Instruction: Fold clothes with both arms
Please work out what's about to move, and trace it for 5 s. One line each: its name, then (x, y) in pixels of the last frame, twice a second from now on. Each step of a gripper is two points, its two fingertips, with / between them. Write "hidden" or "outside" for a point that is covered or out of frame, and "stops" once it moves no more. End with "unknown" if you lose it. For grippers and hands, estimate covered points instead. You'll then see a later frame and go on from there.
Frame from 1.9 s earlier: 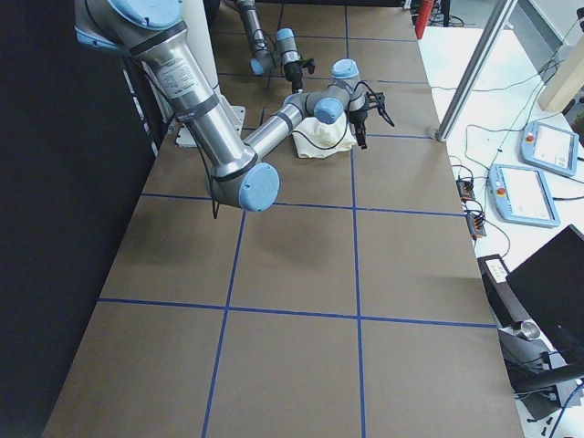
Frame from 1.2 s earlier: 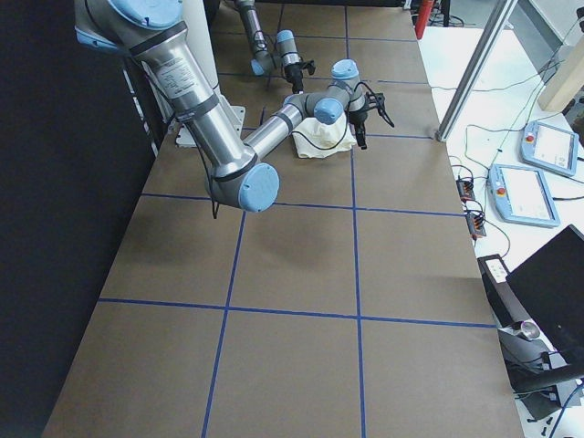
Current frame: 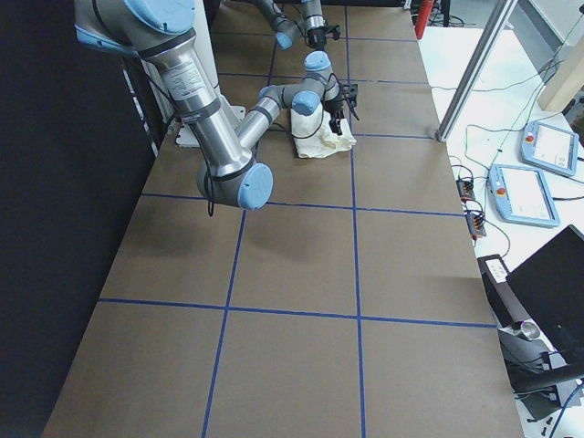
robot's left gripper: (325, 74)/(325, 69) (328, 68)/(328, 63) (328, 68)/(328, 63) (328, 67)/(328, 63) (328, 67)/(328, 62) (328, 68)/(328, 63) (330, 71)/(331, 69) (343, 88)/(346, 90) (342, 99)/(344, 102) stops
robot's right gripper: (339, 120)/(337, 135) (327, 130)/(324, 140) (328, 138)/(325, 147) (332, 140)/(332, 140) (345, 139)/(345, 139) (352, 140)/(351, 142) (366, 133)/(363, 146) (377, 134)/(378, 152) (379, 139)/(380, 157) stops

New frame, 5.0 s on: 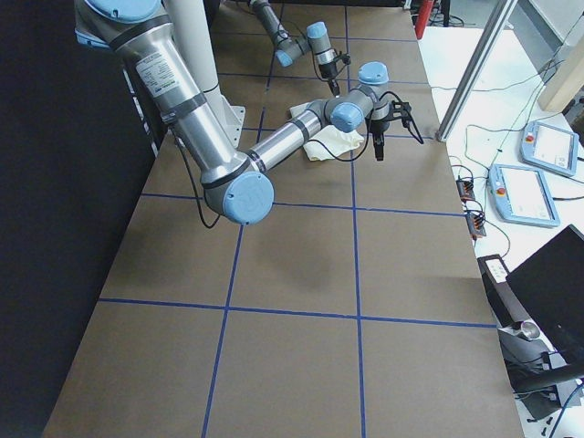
cream folded cloth: (326, 130) (332, 126) (339, 122) stops
robot's left gripper: (341, 103)/(341, 103) (359, 102)/(359, 102) (368, 98)/(368, 98) (367, 94)/(368, 96) (372, 55)/(368, 63) (375, 4)/(367, 15) outside outside outside outside outside
robot's right gripper: (379, 141)/(380, 160) (378, 142)/(379, 161) (378, 142)/(379, 161) (378, 144)/(379, 163) (388, 163)/(394, 182) (386, 227)/(399, 252) (342, 291)/(347, 325) (324, 298)/(326, 333) (323, 288)/(329, 320) (318, 291)/(323, 323) (314, 294)/(319, 326)

